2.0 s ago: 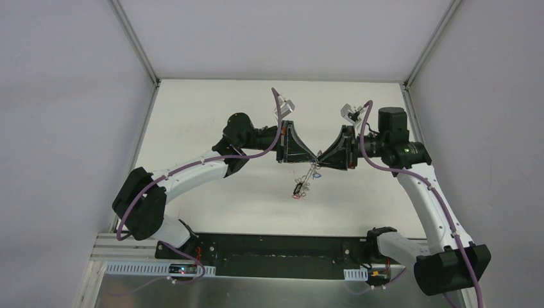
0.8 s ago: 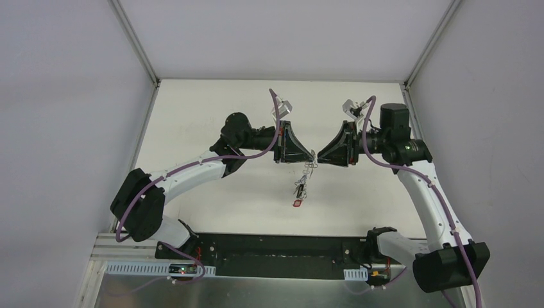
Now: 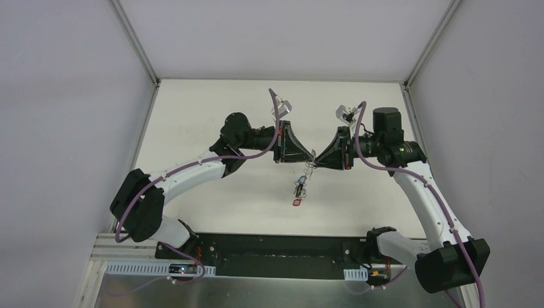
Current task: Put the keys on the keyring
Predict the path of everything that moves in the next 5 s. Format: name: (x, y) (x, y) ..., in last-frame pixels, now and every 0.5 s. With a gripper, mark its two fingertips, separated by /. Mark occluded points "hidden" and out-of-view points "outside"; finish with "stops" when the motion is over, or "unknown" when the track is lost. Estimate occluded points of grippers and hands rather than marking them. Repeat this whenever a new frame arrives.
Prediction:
metal keyring with tagged keys: (307, 170) (308, 170) (308, 170) (307, 170) (307, 169) (307, 169) (309, 170) (310, 175) (313, 176) (327, 174) (336, 173)
robot's left gripper: (314, 156)/(314, 157) (314, 156)/(314, 157) (314, 156)/(314, 157) (313, 156)/(313, 156) (313, 155)/(313, 155) (313, 154)/(313, 155) (308, 153)/(309, 158) (306, 154)/(306, 162) (310, 158)/(310, 167) (308, 161)/(308, 170) (305, 160)/(306, 169)
robot's right gripper: (314, 164)/(314, 162) (314, 166)/(314, 164) (314, 165)/(313, 163) (312, 163)/(312, 162) (310, 164)/(310, 163) (310, 164)/(310, 164) (311, 165)/(311, 165) (314, 171)/(314, 171) (317, 169)/(317, 169) (333, 169)/(333, 169) (343, 165)/(343, 165)

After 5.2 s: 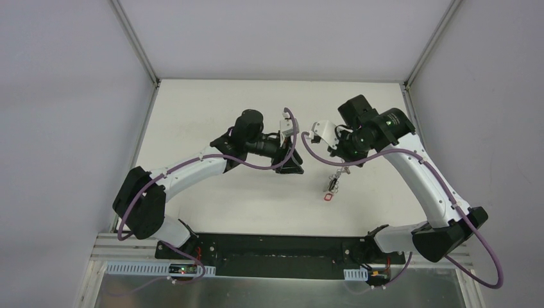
metal keyring with tagged keys: (339, 172) (344, 175) (340, 175) (342, 180) (343, 182) (336, 178) (328, 177) (313, 174) (309, 178) stops
robot's left gripper: (303, 161)/(304, 170) (297, 155)/(299, 163) (295, 154)/(297, 162) (292, 152)/(295, 161) (292, 152)/(295, 161) (292, 152)/(295, 161) (293, 153)/(295, 162) (300, 158)/(301, 164) (309, 161)/(309, 165) (312, 163)/(313, 165) (313, 163)/(313, 164)
robot's right gripper: (349, 162)/(349, 162) (357, 166)/(357, 166) (348, 170)/(348, 170) (350, 172)/(350, 172) (356, 177)/(356, 177) (348, 174)/(348, 174) (333, 170)/(333, 170) (320, 167)/(320, 167) (315, 170)/(315, 170) stops

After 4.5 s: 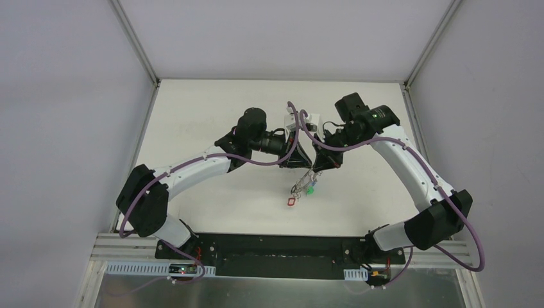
metal keyring with tagged keys: (307, 178) (307, 178) (307, 179) (307, 178) (308, 174) (310, 168) stops
robot's left gripper: (313, 162)/(313, 165) (313, 163)/(313, 164) (314, 163)/(314, 164) (314, 164)/(314, 165) (312, 165)/(313, 166) (313, 154)/(313, 154) (315, 152)/(315, 152) stops
robot's right gripper: (314, 170)/(314, 170) (314, 170)/(314, 170) (315, 170)/(315, 170) (315, 169)/(315, 169) (315, 169)/(315, 167) (318, 168)/(319, 163) (320, 165)/(319, 160) (320, 163)/(319, 159) (317, 162)/(317, 161) stops

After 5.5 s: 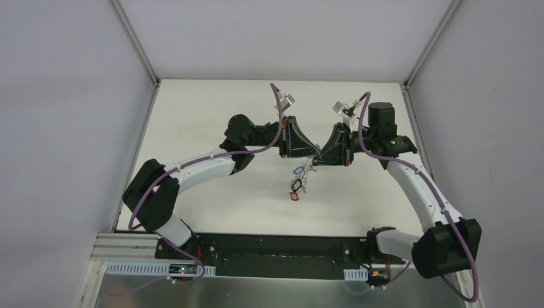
metal keyring with tagged keys: (309, 165) (310, 162) (311, 160) (311, 163) (308, 168) (307, 172) (315, 176) (321, 181) (326, 184) (330, 185) (332, 185)
robot's left gripper: (322, 151)/(321, 151) (321, 150)/(321, 150) (320, 146)/(320, 147) (318, 147)/(318, 147) (314, 153)/(314, 154) (308, 160)/(308, 160) (300, 158)/(302, 162) (281, 142)/(287, 149) (258, 144)/(271, 158) (242, 148)/(257, 164) (240, 152)/(256, 168)
robot's right gripper: (312, 163)/(312, 163) (312, 161)/(312, 161) (313, 153)/(313, 153) (314, 151)/(314, 151) (315, 156)/(315, 156) (316, 158)/(316, 158) (321, 168)/(321, 168) (337, 166)/(337, 166) (351, 171)/(351, 171) (354, 175)/(364, 169) (332, 161)/(341, 156)

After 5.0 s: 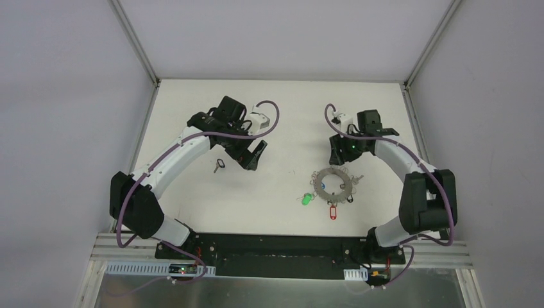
metal keyring with tagged keys: (332, 185) (332, 185) (332, 185) (332, 185) (332, 185) (333, 185) (334, 185) (335, 185) (334, 184) (329, 180) (309, 171)
robot's left gripper: (241, 153)/(256, 168) (243, 156)/(259, 170) (239, 153)/(256, 167) (232, 148)/(251, 163) (221, 144)/(242, 155) (223, 144)/(243, 156) (222, 144)/(243, 156) (222, 145)/(243, 156) (223, 145)/(243, 156) (227, 144)/(245, 154) (261, 131)/(271, 144)
robot's right gripper: (331, 162)/(340, 158) (338, 162)/(347, 159) (333, 178)/(344, 169) (323, 175)/(330, 169) (314, 171)/(319, 166) (312, 171)/(316, 166) (313, 172)/(317, 168) (317, 173)/(319, 170) (318, 170)/(318, 169) (317, 161)/(317, 161) (302, 154)/(302, 154)

